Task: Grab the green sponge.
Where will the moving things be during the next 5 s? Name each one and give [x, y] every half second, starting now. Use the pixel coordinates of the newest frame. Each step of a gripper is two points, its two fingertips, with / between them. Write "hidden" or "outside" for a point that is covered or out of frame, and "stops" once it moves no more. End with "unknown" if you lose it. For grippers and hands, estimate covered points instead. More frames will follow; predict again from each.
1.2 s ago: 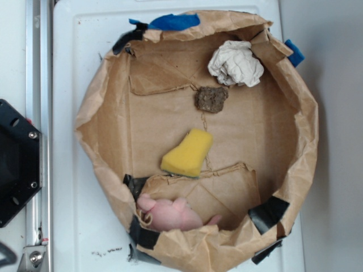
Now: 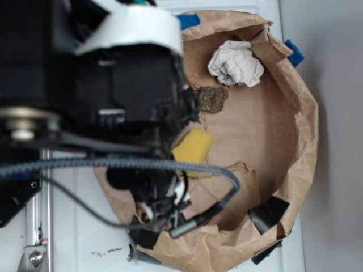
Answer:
yellow and green sponge: [188, 154] [188, 154] [188, 154] [189, 153] [193, 152] [191, 149] [191, 147] [193, 145] [200, 144] [199, 143] [198, 140]
robot's right gripper: [136, 122]/[167, 193] [179, 122]/[215, 175] [172, 131]/[204, 175] [160, 134]/[187, 176] [167, 137]/[195, 176] [171, 140]/[203, 184] [172, 143]/[205, 187] [176, 146]/[208, 186] [191, 141]/[221, 180] [191, 134]/[222, 171] [191, 131]/[218, 161]

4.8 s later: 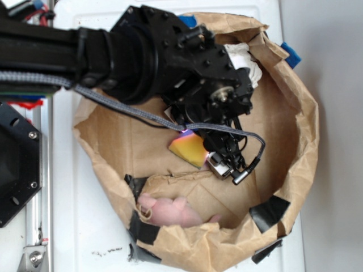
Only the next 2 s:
yellow and green sponge: [199, 142] [196, 137] [188, 146] [177, 155] [168, 145]
robot's right gripper: [189, 129]/[220, 164] [195, 133]/[215, 155] [195, 142]/[211, 166] [187, 155]/[194, 191] [180, 134]/[173, 176]

